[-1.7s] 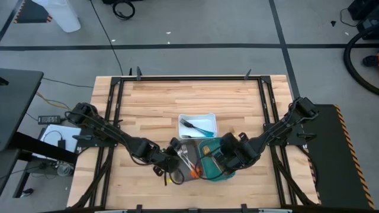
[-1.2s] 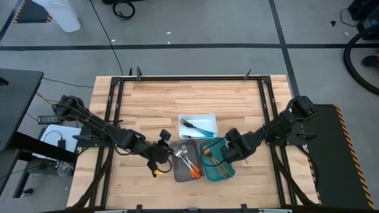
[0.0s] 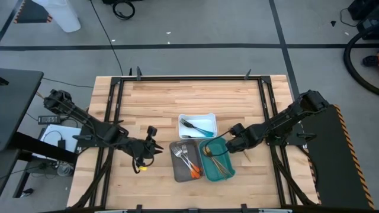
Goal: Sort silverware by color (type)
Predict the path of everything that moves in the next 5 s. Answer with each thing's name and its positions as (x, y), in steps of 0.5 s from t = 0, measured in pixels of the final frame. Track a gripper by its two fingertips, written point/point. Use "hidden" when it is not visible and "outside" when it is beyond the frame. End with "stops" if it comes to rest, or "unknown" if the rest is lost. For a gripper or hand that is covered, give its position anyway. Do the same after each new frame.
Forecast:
wooden fork: (240, 144) (238, 142) (235, 141) (227, 142) (219, 144) (213, 152) (210, 159) (215, 161) (218, 161) stops
robot's left gripper: (164, 149)/(163, 151) (161, 156)/(160, 158) stops
robot's right gripper: (238, 141)/(238, 141) (237, 140)/(237, 140) (234, 137)/(234, 137) (223, 139)/(223, 139) (218, 142)/(218, 142) (208, 150)/(208, 150) (204, 155)/(204, 155) (207, 156)/(208, 156) (214, 155)/(214, 155) (216, 157)/(216, 157) (217, 162)/(217, 162)

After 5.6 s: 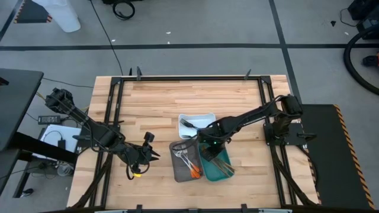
robot's left gripper: (160, 156)/(159, 159) (159, 156)/(158, 158) (159, 152)/(158, 155) (158, 144)/(157, 147) (155, 133)/(155, 136) (153, 130)/(153, 133) (152, 129)/(152, 132) (152, 130)/(152, 133) (152, 130)/(152, 132) (152, 130)/(152, 133) (152, 127)/(152, 130)
robot's right gripper: (212, 159)/(214, 157) (210, 151)/(212, 148) (206, 136)/(206, 135) (206, 115)/(206, 114) (212, 103)/(212, 102) (222, 93)/(222, 92) (237, 92)/(237, 92) (254, 90)/(254, 89) (254, 95)/(254, 95) (247, 97)/(247, 97) (239, 101)/(239, 101)

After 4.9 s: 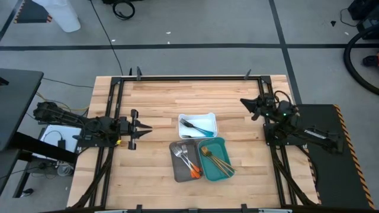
robot's left gripper: (152, 128)/(152, 130) (153, 130)/(153, 132) (153, 130)/(153, 132) (151, 129)/(151, 131) (147, 126)/(147, 128) (147, 126)/(147, 127) (147, 119)/(147, 121) stops

